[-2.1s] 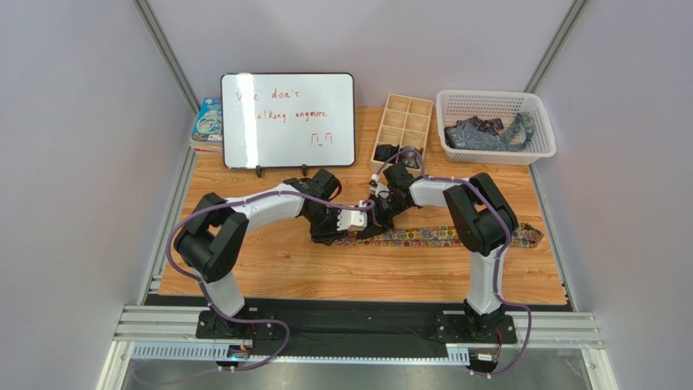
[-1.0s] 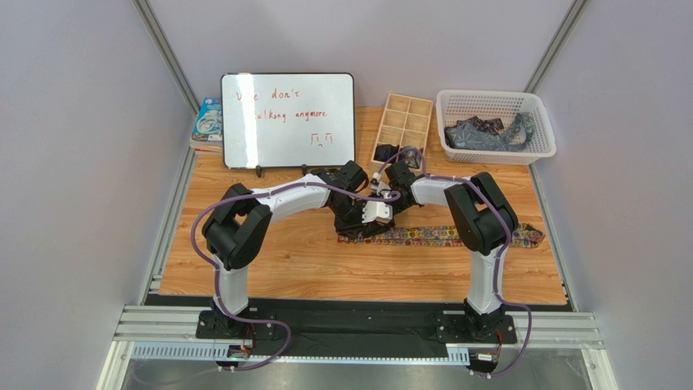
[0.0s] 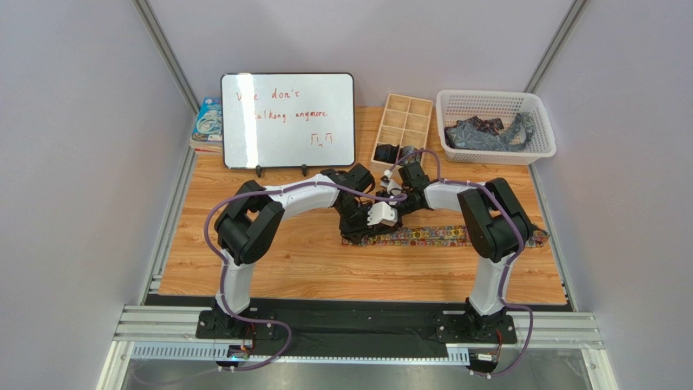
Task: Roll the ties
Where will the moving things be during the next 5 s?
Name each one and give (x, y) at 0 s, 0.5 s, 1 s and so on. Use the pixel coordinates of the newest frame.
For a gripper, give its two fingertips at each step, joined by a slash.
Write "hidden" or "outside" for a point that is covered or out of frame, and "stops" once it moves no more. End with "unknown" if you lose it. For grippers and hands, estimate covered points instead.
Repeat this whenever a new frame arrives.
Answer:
robot's left gripper: (359, 236)/(358, 244) (354, 230)/(354, 246) (352, 223)/(351, 244) (365, 220)/(364, 245) (364, 231)/(364, 238) (363, 231)/(363, 236) (358, 232)/(358, 238) (353, 222)/(353, 240) (352, 223)/(352, 240) (352, 227)/(351, 247) (362, 228)/(361, 244)

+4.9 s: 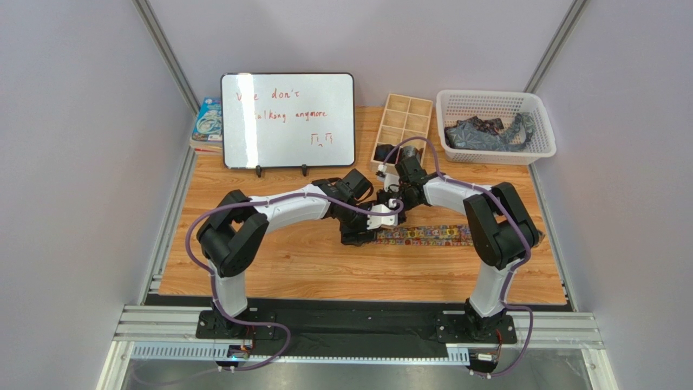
robot's left gripper: (362, 227)/(360, 246) (360, 233)/(360, 241) (360, 234)/(359, 242) (356, 230)/(356, 246) (359, 221)/(360, 244) (360, 228)/(361, 239) (349, 218)/(349, 238) (357, 221)/(357, 229) (365, 227)/(365, 234) stops

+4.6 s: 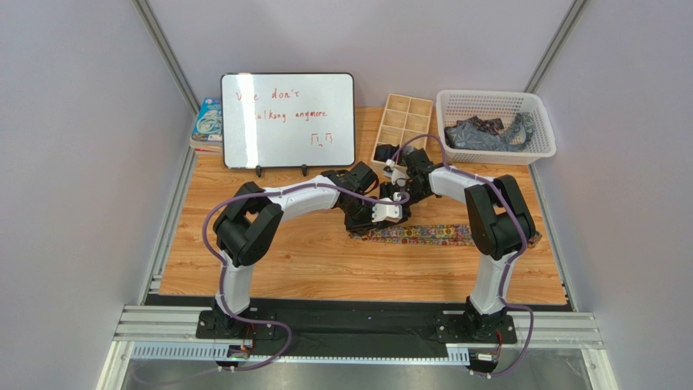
robot's left gripper: (365, 229)/(364, 235) (362, 230)/(362, 237) (360, 224)/(360, 241) (352, 219)/(352, 239) (357, 228)/(356, 236) (347, 209)/(354, 222) (337, 217)/(352, 223) (342, 226)/(351, 242) (356, 229)/(362, 250) (366, 237)/(370, 251) (367, 245)/(367, 248)
robot's right gripper: (371, 225)/(377, 227) (365, 232)/(371, 233) (367, 233)/(367, 233) (368, 234)/(368, 234) (368, 234)/(368, 234) (368, 235)/(368, 235) (365, 234)/(365, 234) (368, 238)/(368, 238) (375, 246)/(375, 246) stops

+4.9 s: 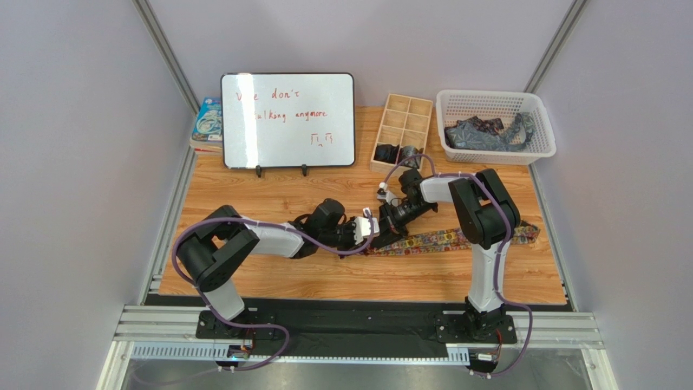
robot's left gripper: (367, 245)/(367, 249) (364, 243)/(365, 247) (363, 244)/(364, 248) (363, 245)/(364, 248) (362, 237)/(365, 252) (358, 236)/(366, 261) (372, 236)/(376, 249) (369, 233)/(373, 249) (358, 232)/(363, 252) (364, 233)/(369, 252) (375, 236)/(378, 244)
robot's right gripper: (374, 247)/(374, 247) (382, 235)/(385, 237) (370, 232)/(375, 236) (366, 240)/(371, 243) (368, 244)/(368, 244) (370, 243)/(370, 243) (372, 243)/(372, 243) (381, 241)/(381, 241) stops

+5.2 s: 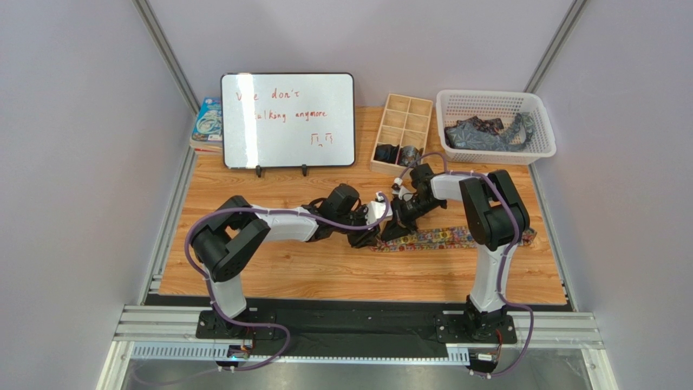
robot's left gripper: (375, 235)/(378, 244) (372, 233)/(375, 245) (370, 233)/(372, 241) (378, 233)/(380, 240) (380, 234)/(381, 241) (381, 235)/(382, 242) (381, 234)/(382, 243) (360, 226)/(364, 245) (365, 227)/(368, 247) (375, 233)/(376, 249) (376, 237)/(376, 244)

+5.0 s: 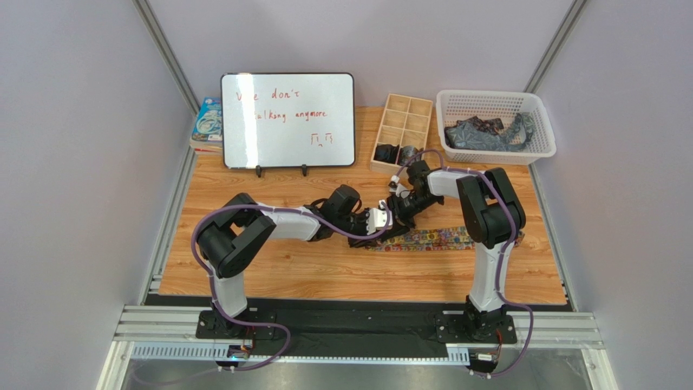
robot's left gripper: (376, 237)/(376, 244) (375, 236)/(376, 244) (374, 235)/(375, 245) (358, 232)/(362, 250) (364, 235)/(367, 247) (369, 236)/(371, 246) (376, 236)/(379, 246) (377, 237)/(379, 246) (383, 237)/(384, 246) stops

